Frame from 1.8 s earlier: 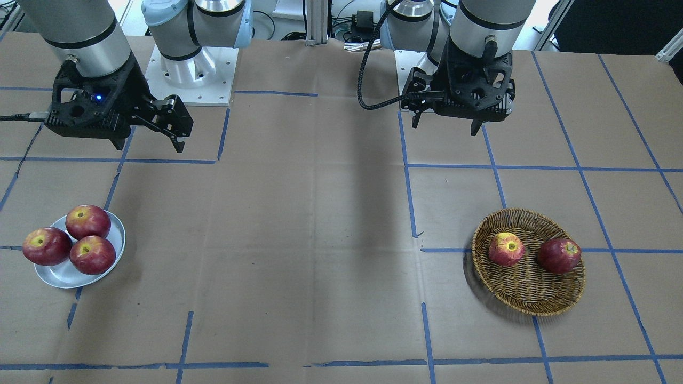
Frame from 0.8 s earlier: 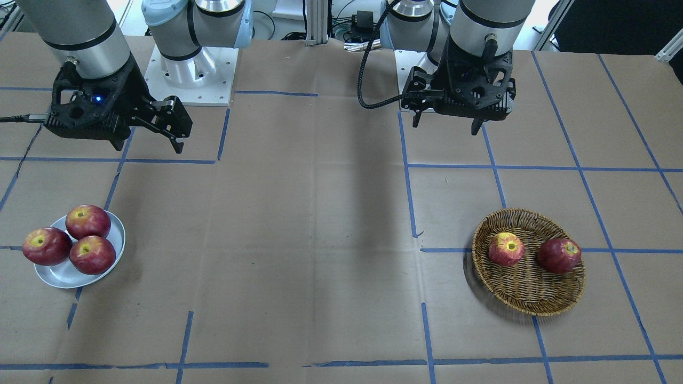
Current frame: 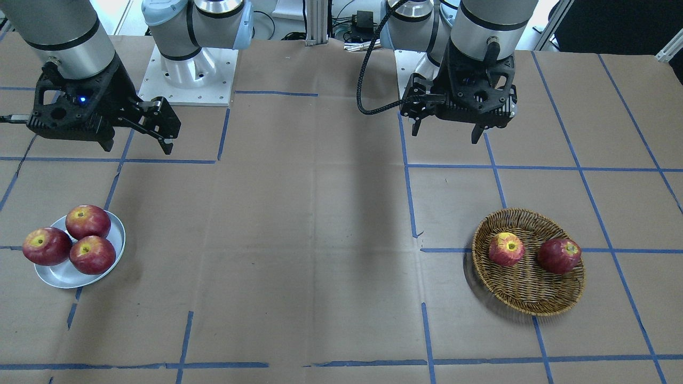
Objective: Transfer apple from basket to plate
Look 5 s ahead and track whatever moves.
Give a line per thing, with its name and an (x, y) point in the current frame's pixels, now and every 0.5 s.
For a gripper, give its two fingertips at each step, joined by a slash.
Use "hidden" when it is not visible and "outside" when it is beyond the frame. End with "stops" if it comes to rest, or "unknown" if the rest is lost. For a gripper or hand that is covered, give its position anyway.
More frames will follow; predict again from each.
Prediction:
red-yellow apple: (506, 249) (506, 249) (506, 249) (506, 249) (506, 249) (506, 249) (496, 249) (474, 251) (448, 252) (401, 250) (354, 249)
robot's left gripper: (471, 139)/(418, 132) (473, 156)/(423, 147) (511, 196)/(467, 185) (527, 231)/(487, 220) (529, 250)/(490, 238) (521, 255)/(484, 243) (516, 257)/(488, 249) (521, 256)/(498, 251) (451, 253)/(427, 250) (364, 252)/(342, 250) (337, 253)/(315, 251)

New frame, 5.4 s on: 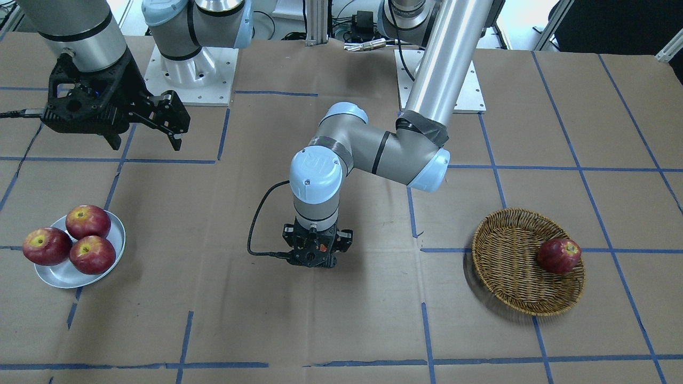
robot's left gripper: (330, 252)/(309, 250) (326, 252)/(305, 250) (329, 252)/(300, 249) (351, 239)/(307, 235) (436, 190)/(385, 184) (514, 145)/(459, 141) (522, 143)/(468, 139) stops
robot's right gripper: (176, 146)/(121, 145) (177, 147)/(122, 146) (177, 147)/(122, 146) (178, 147)/(123, 146) (178, 147)/(123, 146) (178, 147)/(123, 146) (213, 166)/(159, 165) (298, 196)/(250, 193) (335, 225)/(292, 222) (338, 237)/(298, 234) (331, 249)/(294, 245)

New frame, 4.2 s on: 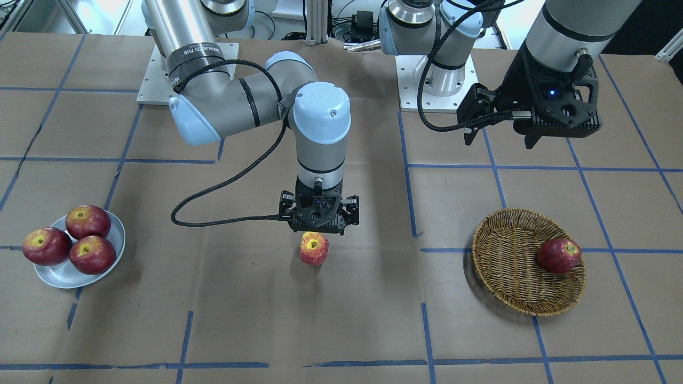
red-yellow apple: (314, 249) (313, 249) (312, 250) (312, 251) (213, 240) (107, 228) (46, 222) (47, 224) (50, 227) (53, 230) (55, 231)
robot's right gripper: (338, 230)/(296, 227) (335, 242)/(296, 239) (329, 250)/(295, 247) (320, 254)/(297, 252) (246, 239)/(218, 237) (111, 225)/(78, 224) (63, 220)/(33, 221) (70, 225)/(43, 226) (73, 231)/(47, 232) (70, 231)/(33, 231) (55, 220)/(3, 221)

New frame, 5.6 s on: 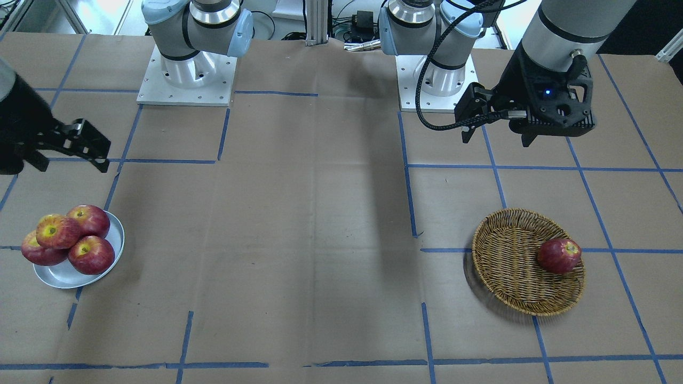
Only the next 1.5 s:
robot's right gripper: (103, 169)/(46, 168) (193, 149)/(138, 147) (195, 148)/(141, 145) (181, 150)/(127, 145)

